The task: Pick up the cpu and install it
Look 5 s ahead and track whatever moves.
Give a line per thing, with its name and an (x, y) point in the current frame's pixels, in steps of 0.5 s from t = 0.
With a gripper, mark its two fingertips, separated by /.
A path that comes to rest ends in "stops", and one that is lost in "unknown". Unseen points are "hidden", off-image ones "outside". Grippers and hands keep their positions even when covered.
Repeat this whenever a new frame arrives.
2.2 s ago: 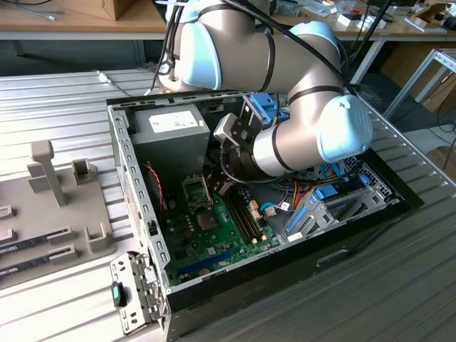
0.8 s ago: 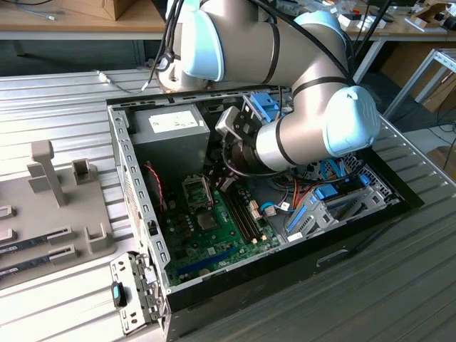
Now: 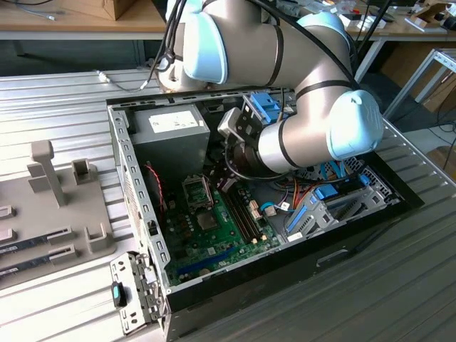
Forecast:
gripper: (208, 172)/(208, 172) (210, 172)/(210, 172) (210, 173)/(210, 173) (210, 173)/(210, 173) (211, 175)/(211, 175) (215, 178)/(215, 178) (215, 178)/(215, 178) (217, 173)/(216, 173) (218, 168)/(218, 168) (220, 165)/(219, 166) (224, 169)/(224, 169)

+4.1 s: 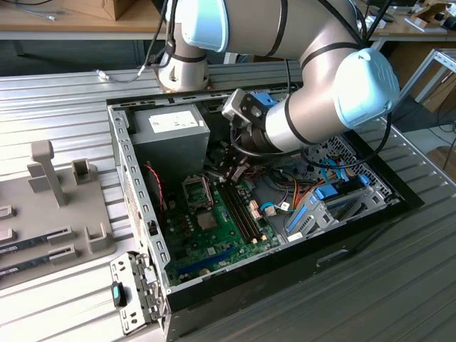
gripper: (219, 166)/(219, 166) (220, 166)/(220, 166) (225, 170)/(225, 171) (228, 177)/(228, 177) (228, 177)/(228, 178) (226, 177)/(226, 177) (222, 176)/(222, 176) (219, 175)/(219, 175) (217, 175)/(217, 176) (215, 175)/(215, 175) (212, 174)/(212, 175)

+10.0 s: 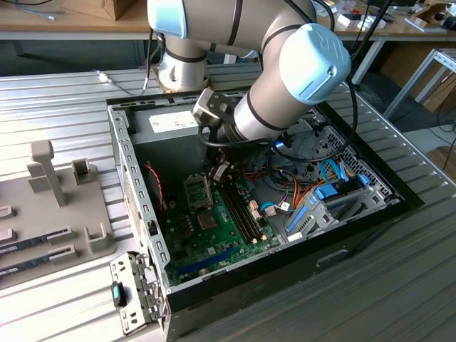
gripper: (208, 172)/(208, 173) (209, 172)/(209, 173) (209, 172)/(209, 172) (209, 170)/(209, 171) (209, 170)/(209, 170) (212, 175)/(212, 175) (214, 179)/(214, 179) stops

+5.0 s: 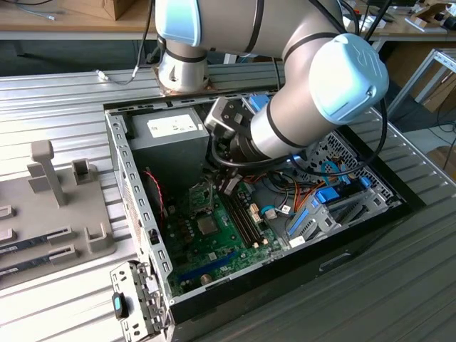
metal CPU socket retention bracket: (201, 199) (201, 201) (202, 203) (202, 206) (203, 212) (206, 223) stops
gripper: (217, 181)/(216, 181) (217, 182)/(217, 182) (218, 184)/(218, 184) (219, 186)/(219, 186) (222, 196)/(222, 196) (224, 200)/(224, 200) (229, 198)/(229, 199) (228, 194)/(228, 194) (223, 184)/(223, 184) (217, 184)/(217, 184) (214, 184)/(214, 184)

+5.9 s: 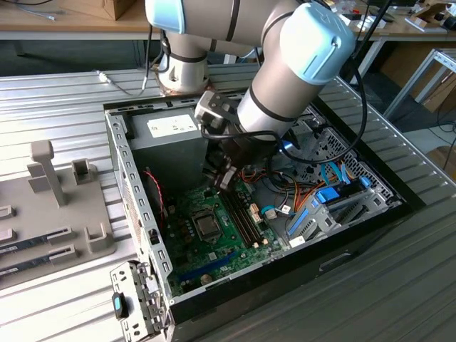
gripper: (215, 186)/(215, 186) (217, 190)/(217, 191) (218, 194)/(218, 194) (219, 196)/(219, 196) (219, 198)/(219, 198) (223, 208)/(222, 208) (222, 212)/(222, 212) (222, 215)/(222, 215) (222, 217)/(222, 218) (222, 220)/(222, 220) (223, 223)/(223, 223)

